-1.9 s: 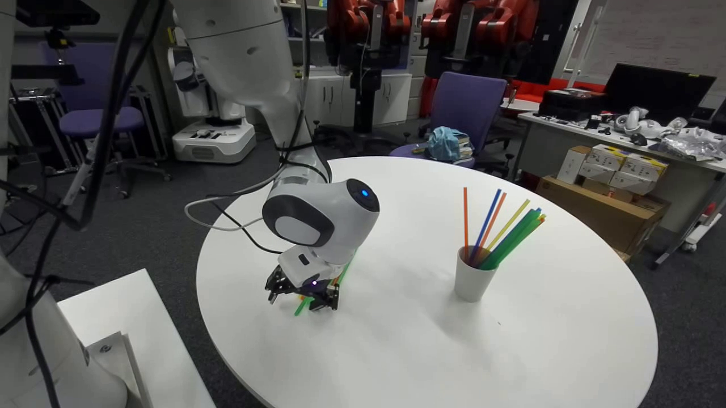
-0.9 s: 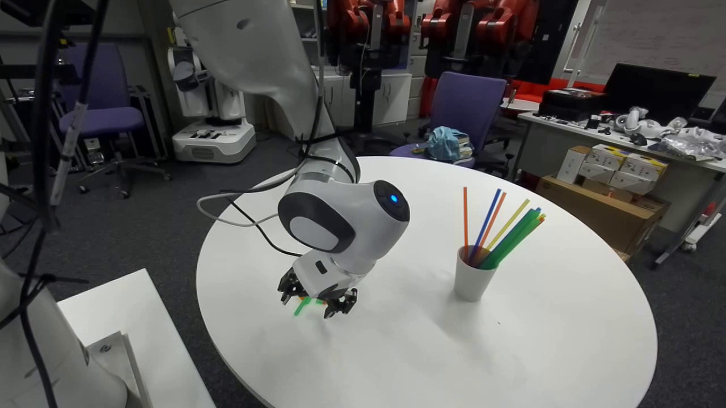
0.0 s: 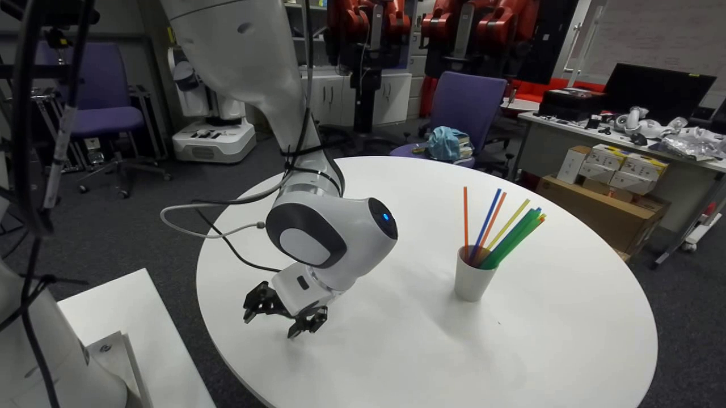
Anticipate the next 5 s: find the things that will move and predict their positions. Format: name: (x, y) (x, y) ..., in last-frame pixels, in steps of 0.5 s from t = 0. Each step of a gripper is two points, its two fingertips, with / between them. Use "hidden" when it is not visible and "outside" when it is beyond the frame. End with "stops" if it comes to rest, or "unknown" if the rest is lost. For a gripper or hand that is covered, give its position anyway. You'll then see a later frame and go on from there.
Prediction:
gripper: (248, 321)/(288, 334) (247, 317)/(286, 330) (256, 307)/(293, 321) (263, 300)/(298, 314) (270, 297)/(304, 313) (265, 297)/(300, 313) (264, 298)/(299, 313) (264, 306)/(299, 319) (261, 307)/(297, 320) (258, 303)/(294, 315) (264, 298)/(299, 313)

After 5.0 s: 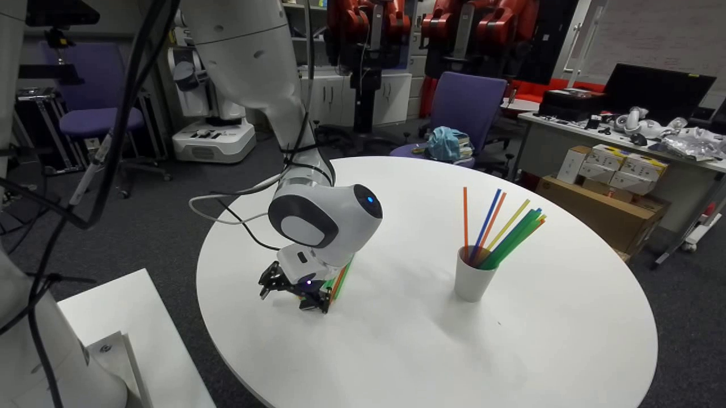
gripper: (264, 298)/(299, 313) (267, 292)/(299, 311) (271, 291)/(303, 310) (304, 271)/(340, 281) (340, 238)/(378, 241) (358, 236)/(395, 236) (332, 259)/(368, 262) (315, 268)/(350, 274) stops

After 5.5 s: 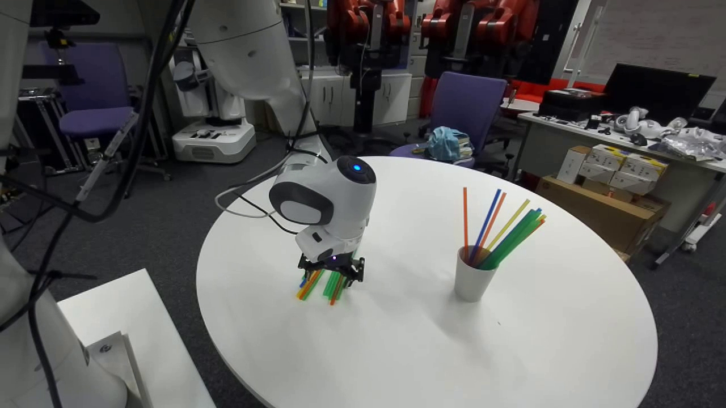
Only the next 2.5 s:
gripper: (310, 279)/(345, 286) (302, 278)/(336, 286) (303, 278)/(337, 286) (333, 253)/(368, 258) (359, 247)/(393, 256) (362, 226)/(396, 236)

